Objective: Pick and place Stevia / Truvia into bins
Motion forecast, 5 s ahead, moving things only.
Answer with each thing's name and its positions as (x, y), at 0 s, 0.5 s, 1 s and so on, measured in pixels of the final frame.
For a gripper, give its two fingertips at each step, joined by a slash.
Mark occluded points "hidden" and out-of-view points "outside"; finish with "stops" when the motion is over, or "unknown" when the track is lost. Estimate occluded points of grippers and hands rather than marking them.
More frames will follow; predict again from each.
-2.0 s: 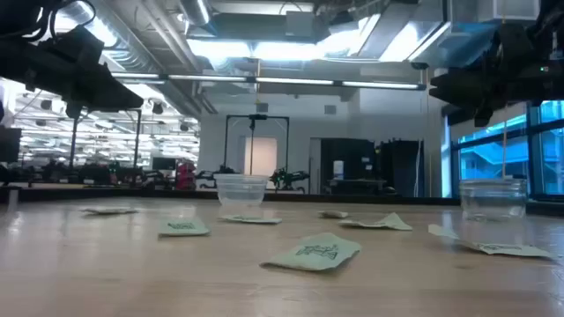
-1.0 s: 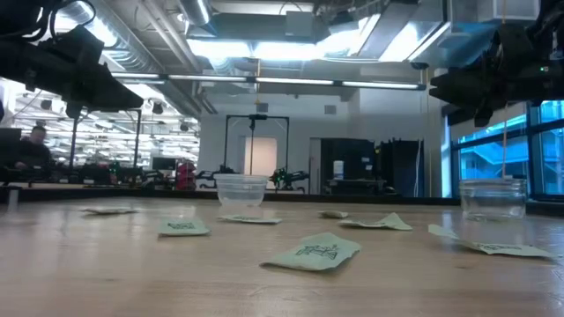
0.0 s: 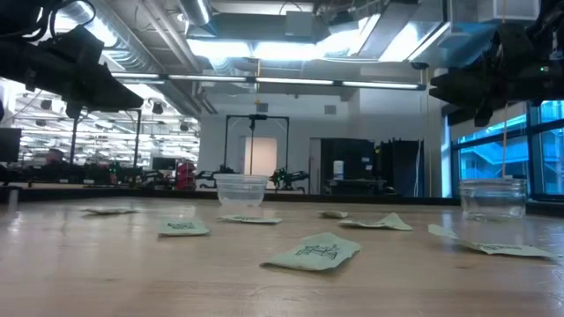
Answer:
robot's right gripper: (429, 82)/(428, 91) (429, 83)/(428, 89) (429, 82)/(429, 86) (435, 34)/(435, 41) (402, 1)/(393, 8) (404, 47)/(385, 58) (383, 96)/(358, 111) (428, 188)/(398, 201) (440, 204)/(411, 215) (437, 206)/(410, 216) (449, 219)/(420, 228)

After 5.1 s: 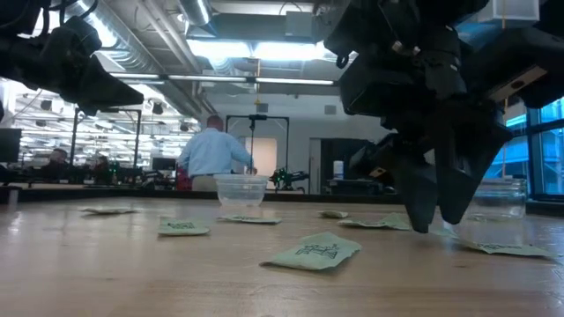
light green sweetener packet: (509, 249) (509, 249) (504, 245) (490, 235) (456, 147) (433, 66) (469, 103) (493, 164) (494, 181) (494, 193) (491, 202)
robot's right gripper: (446, 219)/(418, 227) (463, 247)/(431, 254) (468, 250)/(452, 254) (443, 227)/(442, 228) (377, 73)/(377, 74) (430, 37)/(430, 37) (454, 93)/(454, 93) (471, 151)/(471, 151) (488, 177)/(488, 177) (479, 182)/(479, 182) (477, 181)/(477, 182)

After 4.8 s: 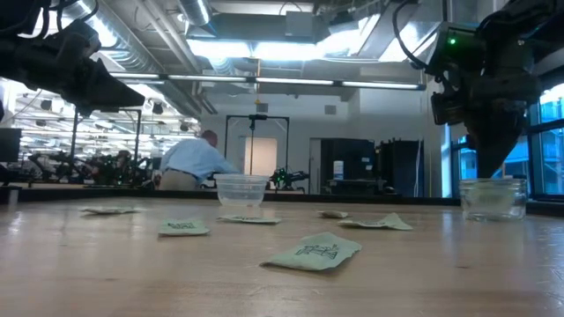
light green sweetener packet: (493, 198) (487, 209) stops
light green sweetener packet: (378, 223) (378, 223) (378, 223) (378, 223) (378, 223) (378, 223) (378, 223) (384, 214) (411, 173) (438, 131) (463, 103)
robot's right gripper: (478, 181)/(478, 182) (479, 178)/(479, 179) (402, 97)/(407, 110) (376, 83)/(383, 93) (370, 144)/(382, 151) (383, 190)/(396, 193) (380, 203)/(393, 205) (388, 224)/(400, 226) (398, 226)/(402, 227) (405, 152)/(405, 152) (495, 81)/(495, 81)

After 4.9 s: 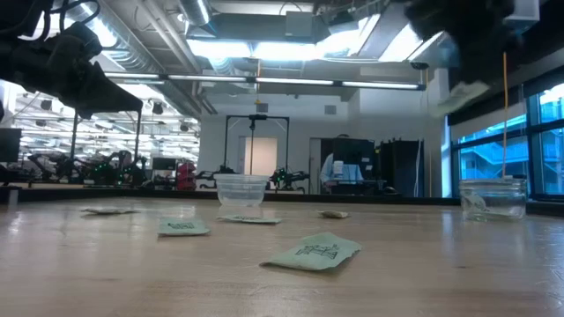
light green sweetener packet: (460, 98) (474, 126) (488, 154) (494, 170) (496, 176) (499, 182) (491, 189) stops
robot's right gripper: (476, 83)/(476, 83) (517, 117)/(517, 117) (514, 155)/(514, 155) (501, 158)/(501, 158) (500, 170)/(500, 170) (508, 171)/(508, 171) (492, 172)/(492, 172) (489, 172)/(492, 173) (456, 144)/(463, 147) (358, 106)/(364, 119) (345, 182)/(356, 191)

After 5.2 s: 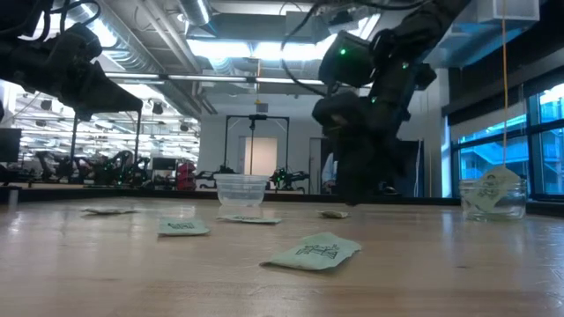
light green sweetener packet: (333, 214) (334, 213) (338, 213) (344, 213) stops
light green sweetener packet: (249, 219) (249, 219) (249, 219) (249, 219) (249, 219) (249, 219) (249, 219) (254, 220) (259, 220) (266, 221) (269, 221)
robot's left gripper: (142, 108)/(142, 106) (142, 108)/(142, 106) (141, 108)/(142, 107) (141, 108)/(141, 107) (141, 108)/(141, 107) (159, 91)/(159, 90) (208, 117)/(208, 117) (264, 167)/(264, 167) (316, 178)/(312, 188) (341, 183)/(336, 195) (331, 202)/(325, 215)
robot's right gripper: (335, 194)/(346, 203) (338, 209)/(350, 216) (343, 217)/(354, 222) (349, 224)/(355, 225) (355, 226)/(355, 226) stops

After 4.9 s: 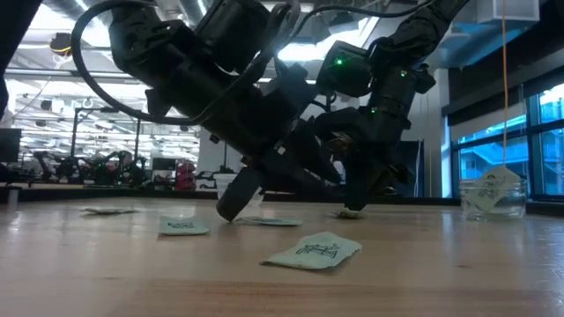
light green sweetener packet: (347, 213) (346, 213) (345, 213) (344, 213) (344, 211) (344, 209) (328, 194) (308, 175) (311, 104) (310, 95) (310, 94)
light green sweetener packet: (270, 221) (269, 221) (270, 222) (272, 222) (274, 222) (275, 223) (279, 222) (284, 222) stops
robot's left gripper: (331, 198)/(324, 212) (338, 210)/(331, 224) (332, 212)/(326, 226) (320, 225)/(317, 236) (321, 225)/(320, 235) (326, 231)/(325, 236) (324, 231)/(324, 231) (303, 179)/(303, 179) (312, 81)/(312, 80) (309, 84)/(309, 84) (312, 77)/(312, 77)
robot's right gripper: (356, 226)/(356, 226) (355, 226)/(355, 226) (357, 227)/(357, 227) (352, 225)/(352, 225) (345, 223)/(345, 223) (342, 221)/(342, 221) (339, 203)/(344, 206) (341, 128)/(350, 138) (338, 89)/(341, 99) (334, 78)/(335, 91) (328, 68)/(329, 81)

